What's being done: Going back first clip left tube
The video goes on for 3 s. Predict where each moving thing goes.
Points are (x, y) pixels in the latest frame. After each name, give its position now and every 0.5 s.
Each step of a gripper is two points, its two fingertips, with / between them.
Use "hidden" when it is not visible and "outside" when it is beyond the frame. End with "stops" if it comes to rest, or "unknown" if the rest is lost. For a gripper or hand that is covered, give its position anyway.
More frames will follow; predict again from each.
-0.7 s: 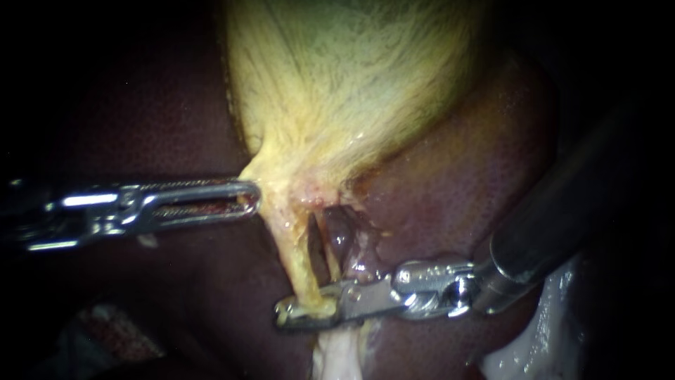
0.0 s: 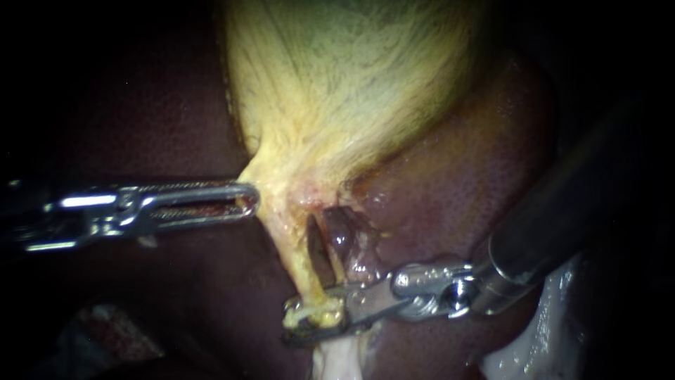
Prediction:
translucent white surgical clip: (312, 315) (317, 294) (314, 292) (312, 292) (316, 292) (321, 294) (323, 296)
left gripper: (257, 194)/(256, 206) (255, 192)/(254, 205) (254, 191)/(253, 204) (254, 188)/(253, 200) (268, 184)/(266, 197) (294, 183)/(292, 195) (308, 186)/(306, 197)
right gripper: (287, 303)/(284, 336) (312, 256)/(298, 316) (336, 246)/(336, 309) (381, 226)/(383, 292) (401, 218)/(402, 286) stops

